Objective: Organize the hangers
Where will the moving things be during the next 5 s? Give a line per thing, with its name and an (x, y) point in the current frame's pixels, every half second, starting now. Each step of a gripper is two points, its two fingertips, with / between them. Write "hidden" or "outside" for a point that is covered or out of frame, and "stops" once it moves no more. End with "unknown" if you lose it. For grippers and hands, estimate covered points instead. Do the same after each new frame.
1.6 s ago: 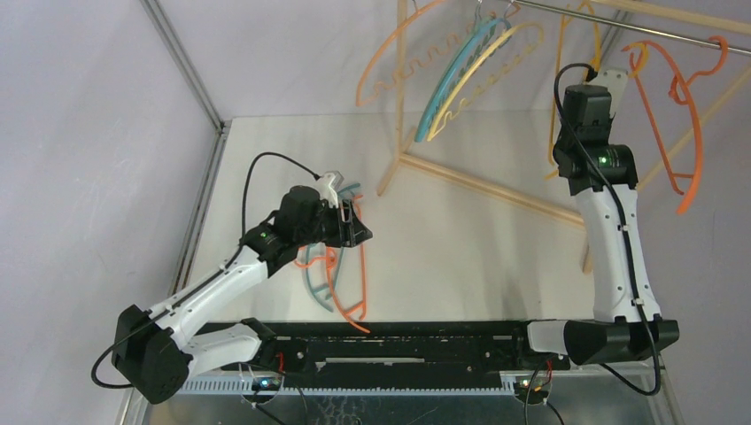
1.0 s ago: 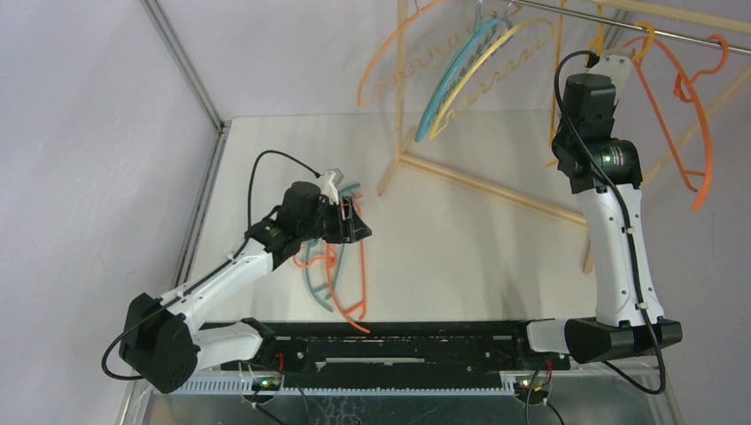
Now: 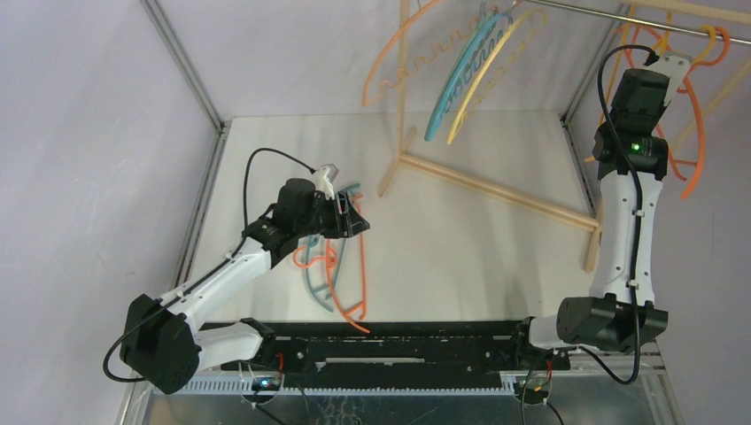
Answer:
yellow plastic hanger: (636, 92) (644, 98) (651, 105) (657, 112) stops
orange plastic hanger: (343, 263) (343, 263) (343, 263) (343, 263) (345, 261) (347, 260) (352, 253) (351, 249) (370, 215) (386, 208) (402, 202)
robot's left gripper: (355, 225)/(368, 225) (356, 226)/(369, 225) (352, 229)/(370, 230) (344, 233)/(363, 231) (325, 252)/(343, 246) (324, 269)/(337, 262) (337, 263)/(340, 261) (336, 260)/(336, 260) (352, 220)/(352, 220) (382, 229)/(382, 229) (397, 201)/(397, 201)
robot's right gripper: (636, 126)/(636, 126) (606, 140)/(635, 150) (580, 149)/(626, 162) (550, 175)/(589, 180) (517, 175)/(532, 175) (511, 177)/(526, 177) (511, 178)/(526, 178) (511, 178)/(525, 178) (483, 195)/(500, 191) (427, 243)/(446, 230) (403, 263)/(425, 246)

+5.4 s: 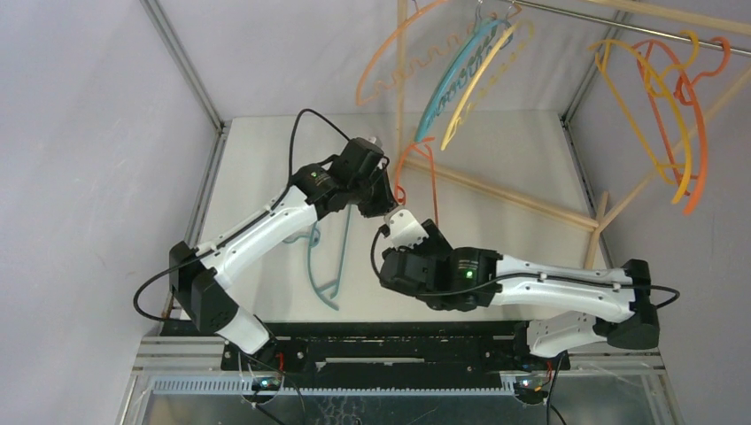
orange plastic hanger: (414, 198) (411, 208) (418, 229) (471, 228) (520, 199) (554, 161) (577, 128) (577, 105) (569, 105) (579, 96) (599, 85)
teal plastic hanger: (327, 242) (327, 242) (327, 242) (327, 242) (327, 242) (327, 242) (329, 241) (335, 238) stops
robot's left gripper: (399, 211)/(399, 211) (404, 205)/(404, 205) (384, 244)/(394, 243) (370, 237)/(387, 238) (314, 260)/(333, 252) (299, 269)/(318, 260) (307, 273)/(319, 266) (323, 262)/(323, 262) stops
robot's right gripper: (412, 259)/(434, 242) (425, 251)/(428, 250) (447, 264)/(447, 264) (469, 259)/(469, 259) (526, 232)/(526, 232) (548, 198)/(548, 198) (562, 168)/(562, 168) (565, 138)/(565, 138) (556, 148)/(556, 148) (564, 142)/(564, 142) (573, 129)/(573, 129)

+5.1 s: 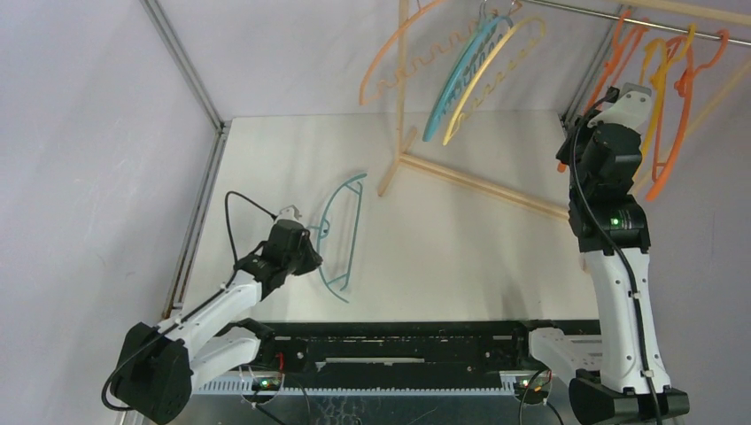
orange plastic hanger: (603, 85) (608, 101) (621, 103) (625, 105) (622, 107) (613, 103) (614, 104) (615, 104) (615, 103) (612, 101) (608, 99)
teal plastic hanger: (338, 234) (338, 232) (338, 237) (357, 232) (379, 220) (395, 197) (402, 196) (409, 194) (405, 198) (409, 211) (462, 210)
robot's left gripper: (319, 258)/(319, 258) (318, 257)/(318, 257) (318, 259)/(318, 259) (336, 235)/(336, 235) (355, 239)/(355, 239) (372, 218)/(372, 218) (380, 218)/(380, 218) (381, 216)/(381, 216) (379, 218)/(383, 218) (361, 236)/(368, 236) (365, 242)/(371, 242)
robot's right gripper: (579, 129)/(579, 129) (582, 141)/(606, 150) (586, 156)/(628, 168) (501, 162)/(533, 157) (402, 227)/(426, 208) (379, 247)/(400, 228) (369, 256)/(388, 238) (368, 253)/(384, 238) (382, 246)/(382, 246) (408, 268)/(408, 268) (457, 282)/(457, 282)

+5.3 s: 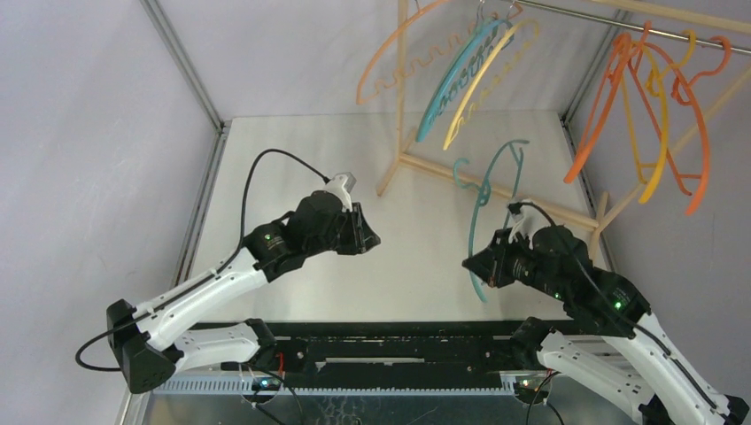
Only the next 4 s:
teal plastic hanger: (492, 208) (512, 139) (550, 92) (570, 78) (577, 70) (574, 70) (559, 78) (547, 82) (543, 80)
robot's left gripper: (373, 239)/(378, 239) (374, 232)/(379, 233) (376, 233)/(381, 234) (370, 227)/(376, 228) (369, 226)/(375, 227) (356, 228)/(379, 230) (334, 225)/(364, 223) (318, 221)/(349, 216) (312, 223)/(343, 219)
robot's right gripper: (465, 261)/(465, 261) (463, 189)/(463, 189) (485, 139)/(485, 139) (509, 114)/(509, 114) (511, 107)/(511, 107) (514, 104)/(514, 104) (502, 108)/(533, 119) (462, 181)/(496, 178) (460, 227)/(493, 227)

